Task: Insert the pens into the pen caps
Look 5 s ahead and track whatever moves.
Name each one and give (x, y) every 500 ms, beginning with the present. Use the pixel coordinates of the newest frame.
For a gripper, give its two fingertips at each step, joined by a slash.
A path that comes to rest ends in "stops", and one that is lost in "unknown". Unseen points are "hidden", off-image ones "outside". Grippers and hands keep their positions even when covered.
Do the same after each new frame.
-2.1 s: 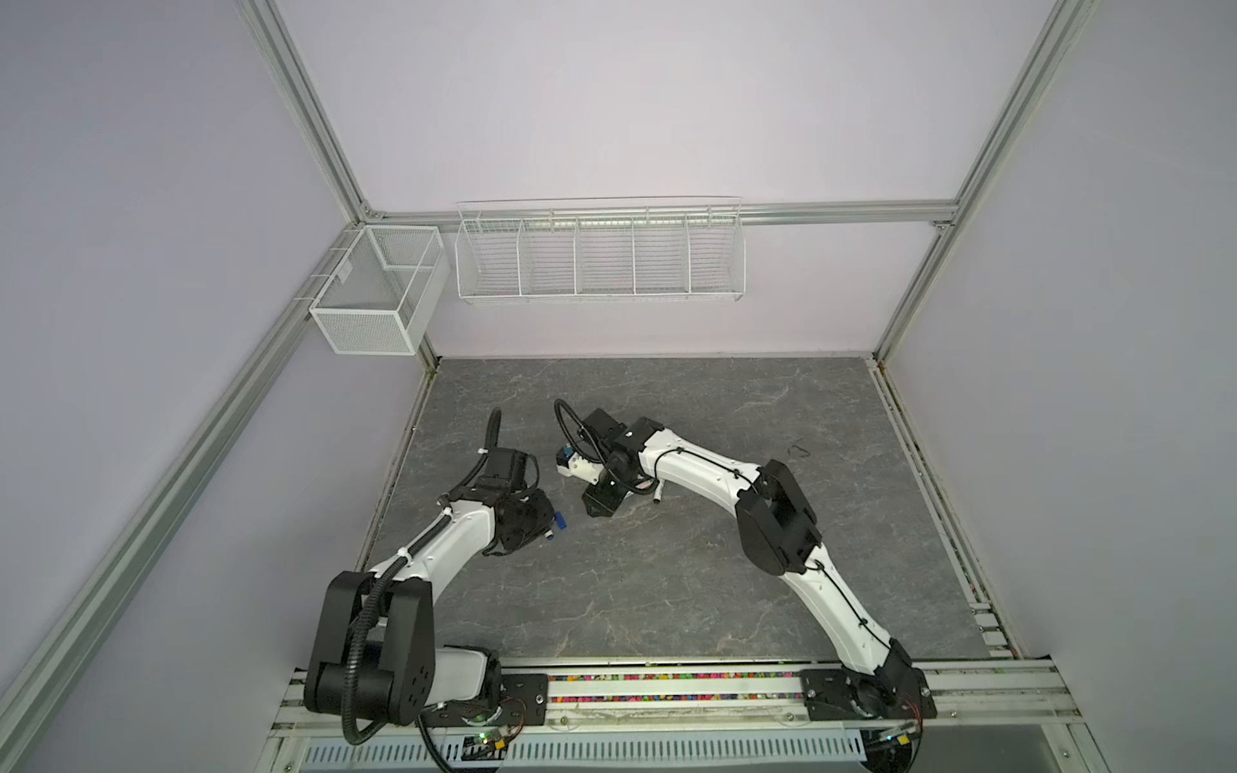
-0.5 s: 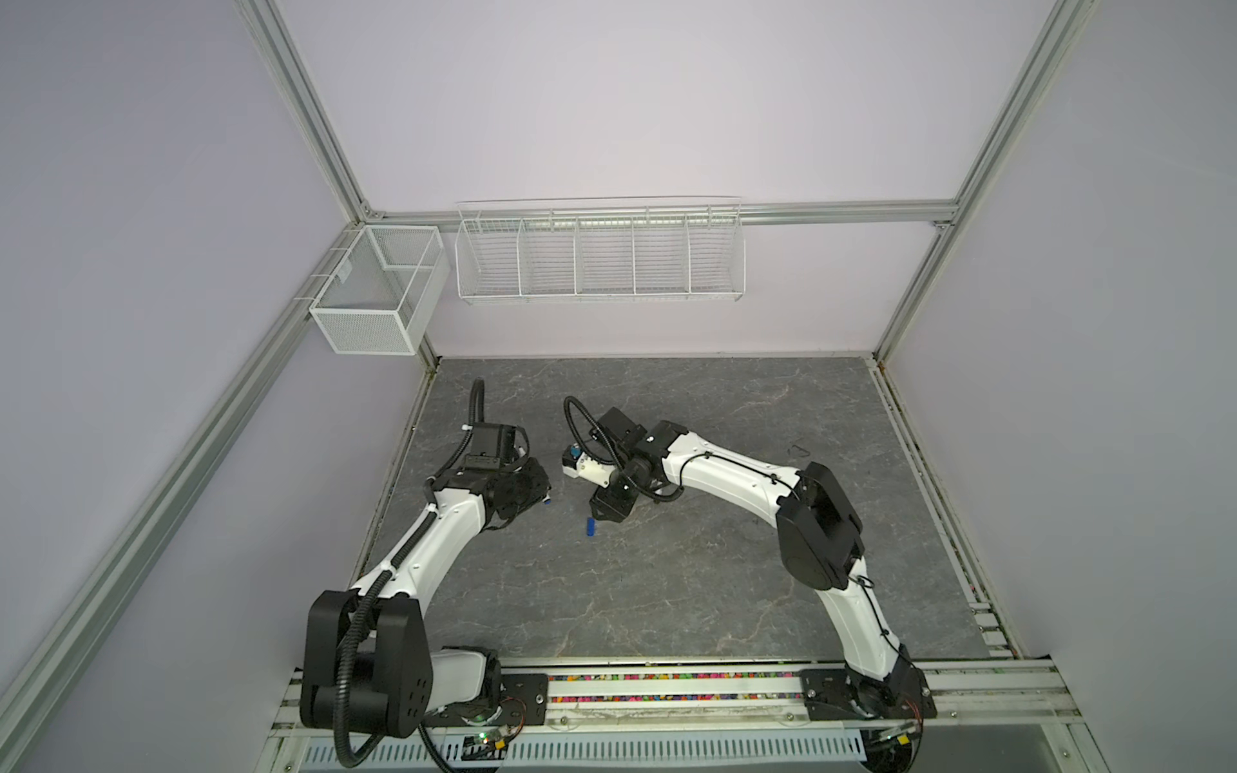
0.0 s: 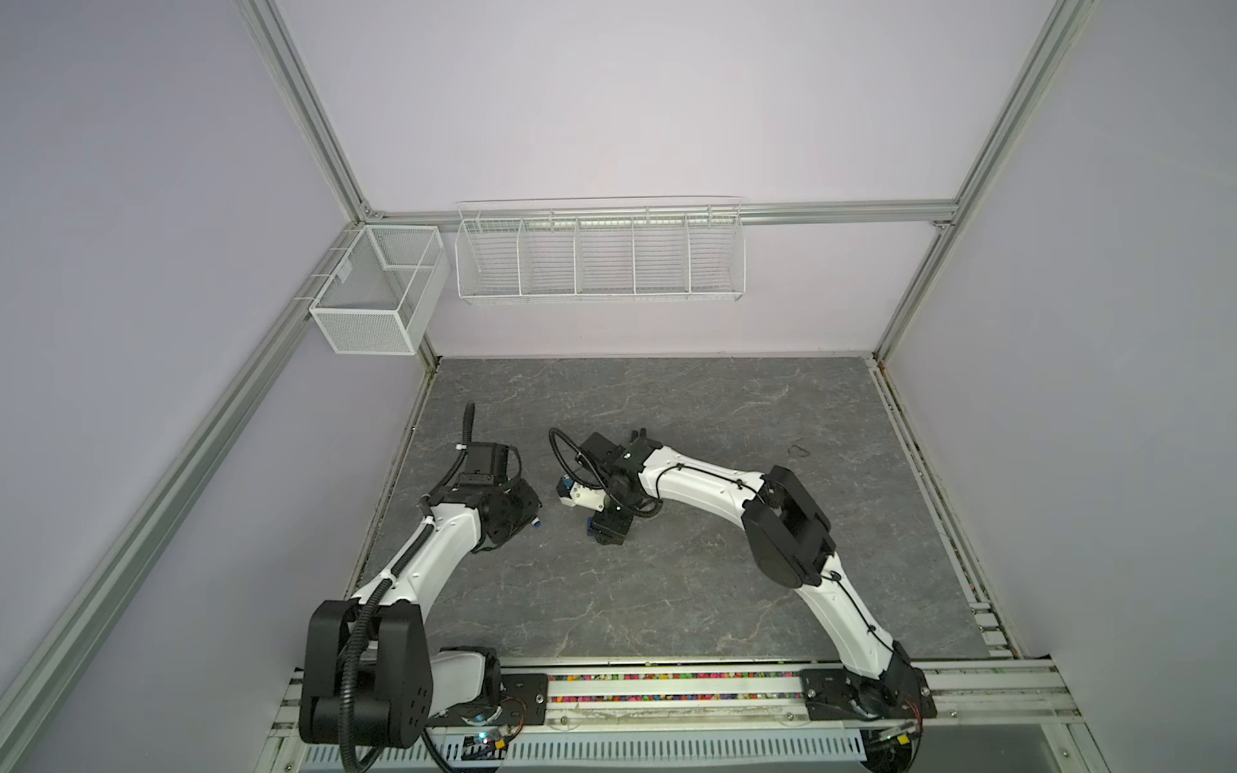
blue pen cap: (591, 528) hidden hidden hidden (696, 466) (696, 466) (696, 466) (698, 473) (702, 485) hidden hidden
white pen with blue tip: (518, 514) (514, 516) (512, 518) (513, 517) (514, 514) (514, 513) (514, 512) (520, 512) (527, 514) (530, 513) (550, 510)
left gripper: (532, 520)/(539, 510) (528, 522)/(535, 512) (526, 524)/(534, 514) (526, 523)/(534, 513) (528, 520)/(535, 510) (528, 519)/(535, 509) (528, 518)/(535, 508) (533, 518)/(541, 508) (541, 520)/(549, 510) (543, 519)/(551, 509) (562, 517)/(568, 507)
right gripper: (591, 535)/(605, 541) (582, 535)/(593, 541) (582, 524)/(593, 530) (611, 502)/(621, 508) (690, 460)/(700, 467) (692, 448)/(704, 454) (694, 437)/(707, 441) (692, 464)/(706, 466) (697, 488)/(709, 491) (698, 508)/(707, 514) (694, 494)/(702, 501)

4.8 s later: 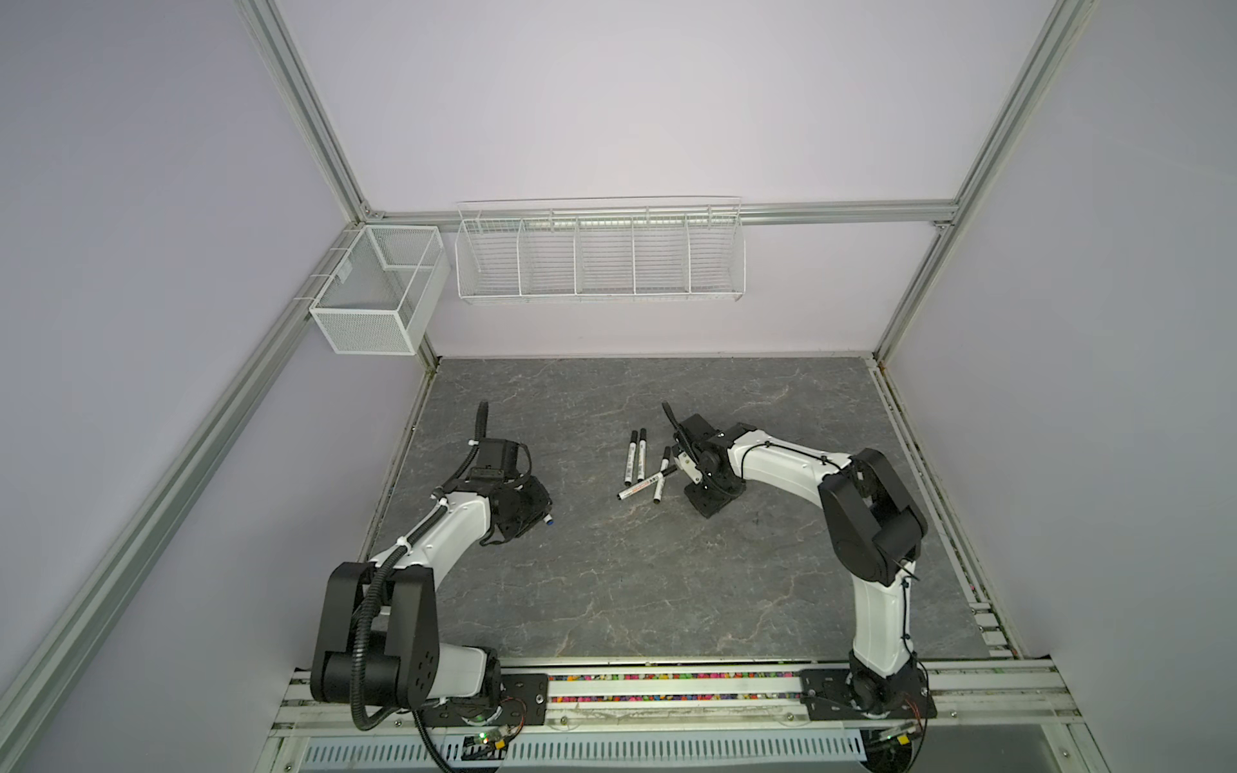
blue pen cap: hidden hidden (677, 443) (644, 435) stops
white pen with blue tip: (530, 512) (581, 507) (625, 497) (640, 470) (641, 467) stops
left gripper: (543, 518)/(551, 508) (589, 515)/(594, 505) (629, 511)/(631, 501) (646, 504)/(646, 497) (646, 498)/(646, 490) (646, 491)/(646, 484) stops
right gripper: (698, 510)/(707, 516) (688, 470)/(693, 478) (673, 436)/(676, 445) (638, 423)/(642, 431) stops

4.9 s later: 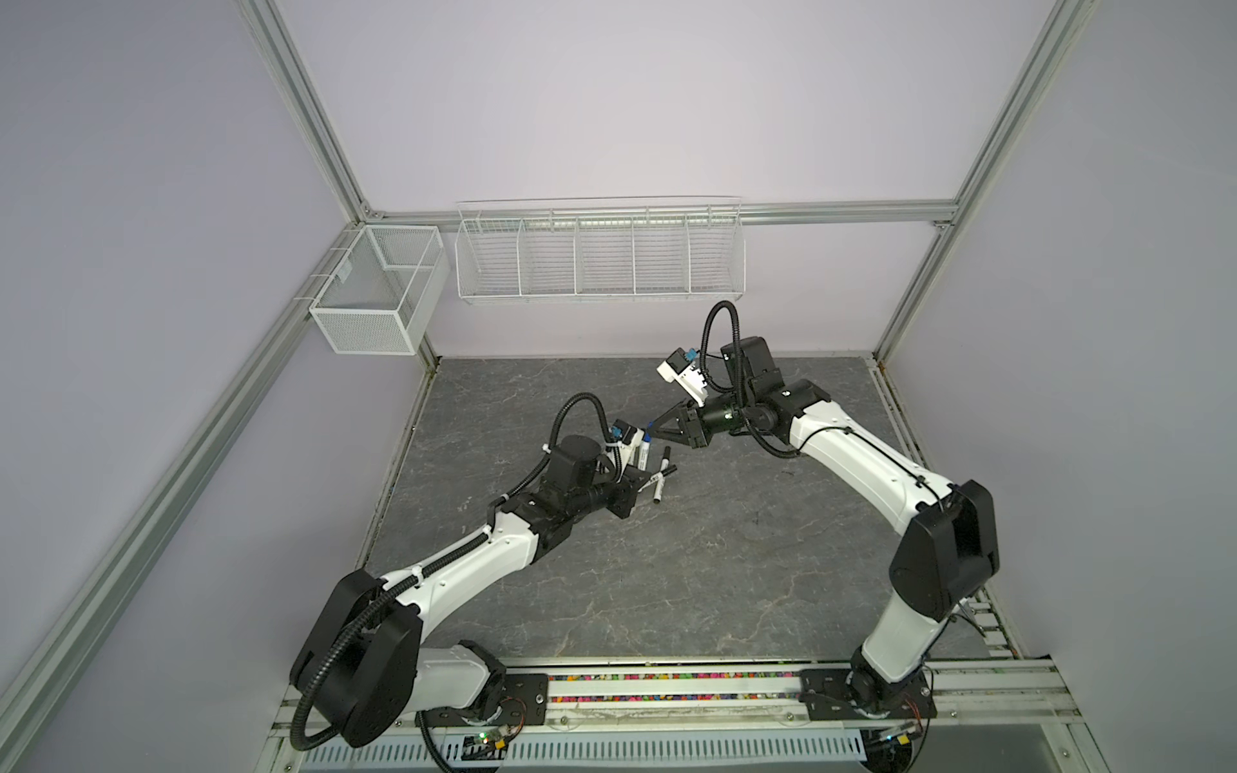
blue pen cap: (646, 435) (653, 439) (655, 443) (654, 422) (658, 426) (669, 434) (677, 428) stops
white pen with blue tip: (642, 458) (646, 462) (647, 464) (644, 448) (650, 451) (661, 460) (668, 455) (674, 451) stops
left gripper: (644, 485)/(640, 477) (647, 487)/(640, 481) (647, 487)/(640, 481) (644, 477)/(636, 472) (650, 476)/(640, 472) (660, 488)/(650, 485) (667, 482)/(657, 477) (675, 475)/(665, 469) (682, 468)/(675, 461) (683, 464)/(680, 456) (676, 455)/(675, 446)
right gripper: (646, 427)/(649, 433) (651, 435)/(655, 443) (653, 439)/(657, 446) (654, 461)/(661, 469) (687, 419)/(690, 427) (654, 419)/(658, 429) (664, 418)/(669, 428) (672, 416)/(677, 426) (673, 410)/(677, 420) (669, 409)/(673, 419) (672, 419)/(676, 428)

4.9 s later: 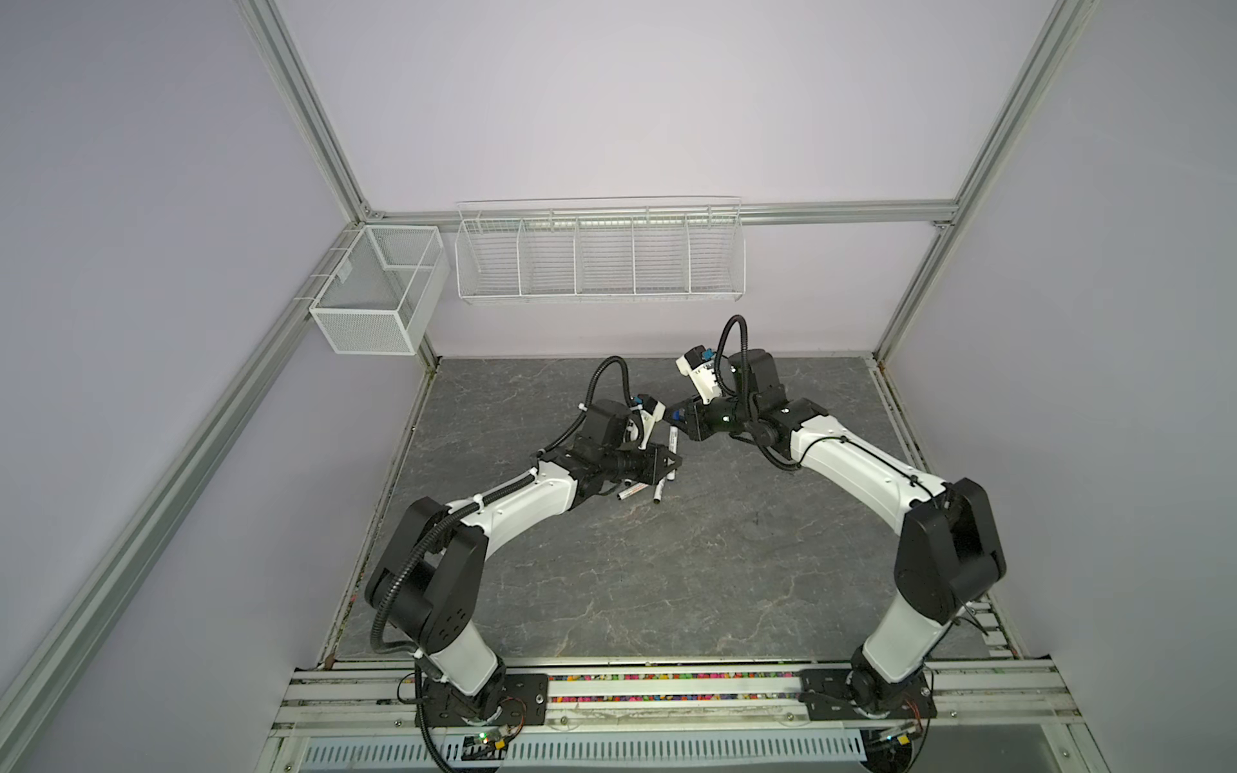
blue pen cap: (675, 417) (698, 444) (715, 459) (722, 447) (730, 435) (736, 427) (740, 428) (743, 429) (739, 423) (733, 419) (730, 416)
white pen with blue tip: (673, 450) (692, 479) (707, 496) (713, 483) (719, 470) (724, 462) (728, 463) (732, 464) (727, 455) (722, 448) (721, 445)
left gripper: (680, 464)/(678, 456) (664, 431)/(666, 419) (661, 418)/(666, 405) (680, 442)/(684, 428) (700, 465)/(701, 452) (711, 480)/(711, 466) (710, 480)/(711, 467) (709, 481)/(711, 468) (721, 477)/(719, 465) (731, 472)/(725, 462) (731, 468)/(725, 458)
right gripper: (667, 412)/(671, 421) (688, 438)/(692, 448) (703, 454)/(707, 463) (711, 441)/(715, 450) (718, 429)/(724, 437) (724, 422)/(730, 429) (728, 422)/(734, 430) (732, 423)/(738, 431) (728, 417)/(734, 425) (724, 411)/(730, 420) (722, 408)/(726, 418)

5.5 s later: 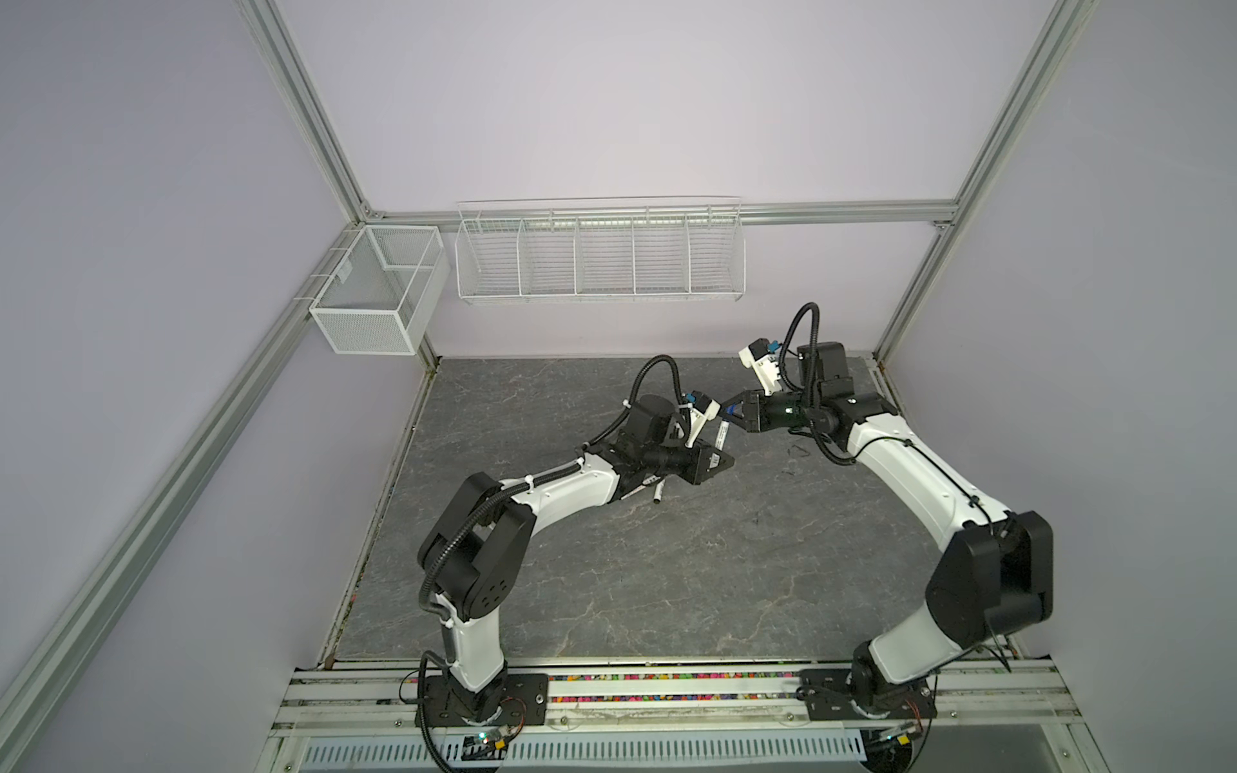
blue pen cap: (727, 414) (735, 415) (740, 439) (741, 440) (738, 432) (723, 414) (713, 423) (699, 447) stops
white pen with blue tip: (719, 443) (726, 443) (725, 463) (726, 464) (724, 456) (715, 441) (703, 448) (692, 470) (694, 482) stops
left gripper: (731, 464)/(725, 454) (736, 464)/(728, 456) (731, 484)/(724, 476) (732, 485)/(724, 477) (732, 476)/(724, 468) (726, 457)/(718, 450) (712, 466)/(702, 461) (697, 485)/(688, 479) (698, 493)/(689, 488) (665, 479)/(660, 465) (581, 460)/(576, 435)
right gripper: (719, 406)/(723, 415) (728, 408)/(732, 417) (747, 389)/(751, 397) (742, 412)/(746, 420) (729, 426)/(735, 436) (719, 409)/(723, 418) (743, 406)/(746, 415) (774, 395)/(775, 404) (781, 398)/(781, 406) (803, 428)/(801, 442) (820, 469)/(816, 491)

